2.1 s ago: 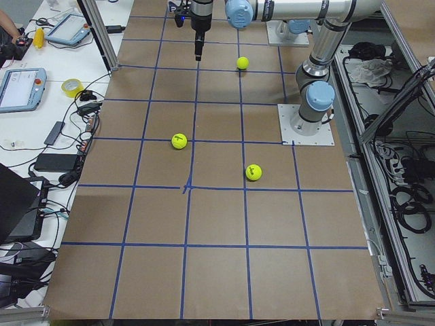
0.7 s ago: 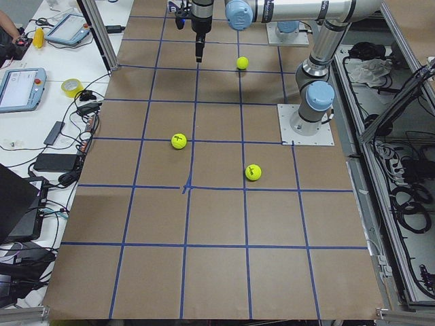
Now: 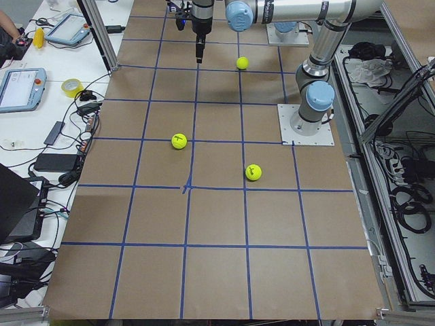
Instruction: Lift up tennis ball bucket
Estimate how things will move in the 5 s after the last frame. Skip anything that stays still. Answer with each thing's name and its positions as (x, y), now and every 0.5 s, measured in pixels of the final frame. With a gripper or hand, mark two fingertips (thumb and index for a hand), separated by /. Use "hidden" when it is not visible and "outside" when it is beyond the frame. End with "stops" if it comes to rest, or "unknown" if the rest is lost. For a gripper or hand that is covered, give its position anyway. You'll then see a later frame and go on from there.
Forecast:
clear tennis ball can with white label: hidden hidden hidden hidden hidden (173, 34) (183, 51) (190, 64) (194, 71) (197, 77) (198, 77)
robot's left gripper: (200, 63)/(201, 50) (200, 63)/(201, 50) (200, 63)/(201, 50) (198, 63)/(200, 50) (199, 66)/(200, 52) (199, 69)/(201, 55) (194, 78)/(194, 63) (193, 94)/(190, 77) (195, 99)/(191, 82) stops
robot's right gripper: (170, 5)/outside (172, 10)/(175, 3) (173, 12)/(174, 5) (170, 6)/(170, 0) (167, 12)/(164, 6) (176, 34)/(167, 29) (191, 58)/(180, 56) (203, 74)/(191, 73) (205, 76)/(192, 75) (199, 62)/(183, 59) (194, 22)/(179, 16)

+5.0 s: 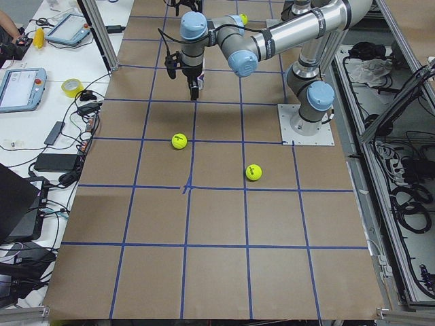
clear tennis ball can with white label: (198, 77) (198, 77) (198, 77) (198, 77) (198, 77) (196, 75) (193, 71) (189, 69) (184, 72) (178, 74) (175, 70)
human hand: (19, 38)/(14, 43) (16, 39)/(11, 44) (14, 40)/(8, 44) (16, 39)/(12, 43) (20, 37)/(17, 42) (21, 37)/(18, 42) (21, 37)/(18, 42) (20, 38)/(16, 42) (17, 38)/(12, 42) (13, 39)/(8, 43) (26, 30)/(23, 37)
robot's left gripper: (193, 100)/(190, 83) (189, 91)/(186, 73) (188, 86)/(185, 68) (197, 86)/(193, 69) (201, 85)/(198, 69) (200, 82)/(197, 65) (199, 78)/(196, 65) (184, 69)/(183, 65) (177, 60)/(177, 59) (174, 59)/(174, 58) (171, 53)/(171, 52)
robot's right gripper: (194, 23)/(179, 17) outside outside outside stops

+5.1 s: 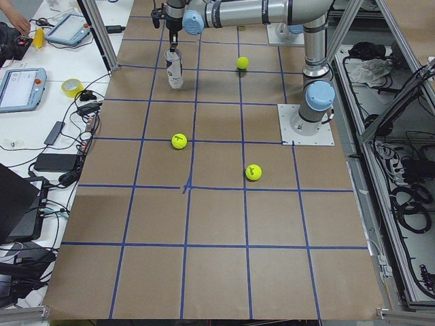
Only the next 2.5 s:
human hand: (30, 28)/(28, 35) (33, 34)/(33, 41) (36, 39)/(38, 47) (37, 43)/(38, 51) (36, 44)/(36, 53) (40, 45)/(39, 54)
robot's left gripper: (172, 52)/(172, 51) (174, 52)/(174, 51) (176, 51)/(176, 46) (178, 36)/(177, 23) (185, 48)/(185, 34) (196, 61)/(195, 46)

